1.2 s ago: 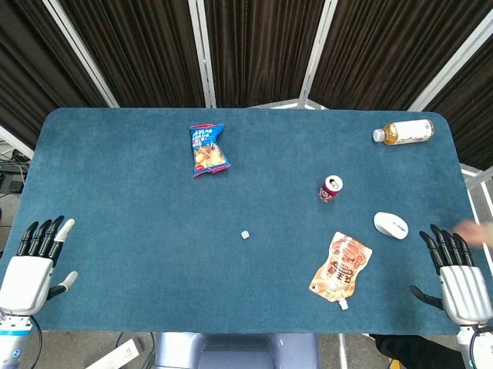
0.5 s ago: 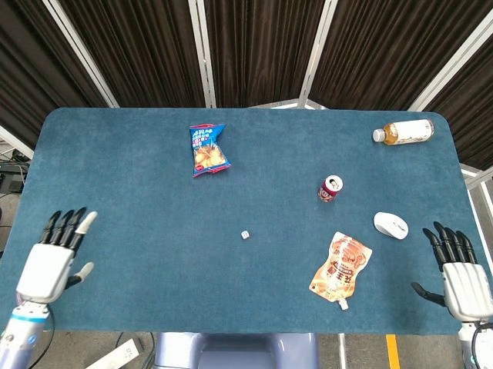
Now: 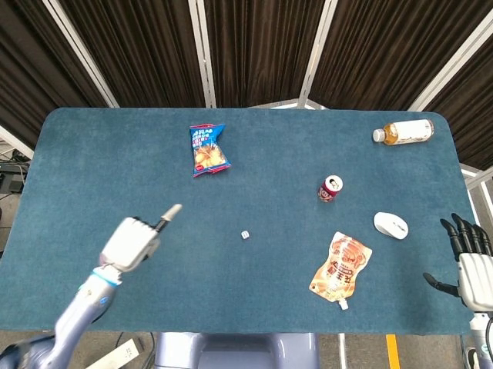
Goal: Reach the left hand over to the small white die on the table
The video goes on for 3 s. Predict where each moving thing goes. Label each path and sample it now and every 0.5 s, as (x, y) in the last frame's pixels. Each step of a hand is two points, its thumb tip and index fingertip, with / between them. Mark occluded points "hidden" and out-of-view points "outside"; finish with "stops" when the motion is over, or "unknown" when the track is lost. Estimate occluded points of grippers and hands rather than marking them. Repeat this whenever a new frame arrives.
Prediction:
small white die: (245, 234) (245, 234) (245, 234) (244, 235) (239, 234) (229, 232) (228, 231)
left robot hand: (156, 243)/(180, 206) (200, 245)/(225, 218) (224, 250)/(248, 229) (227, 254)/(250, 235) (220, 256)/(243, 235) (206, 254)/(231, 231) (201, 248)/(228, 220)
right robot hand: (424, 274)/(441, 220) (435, 269)/(456, 215) (440, 267)/(464, 214) (440, 268)/(465, 214) (439, 268)/(463, 215) (436, 270)/(459, 216) (434, 271)/(456, 218)

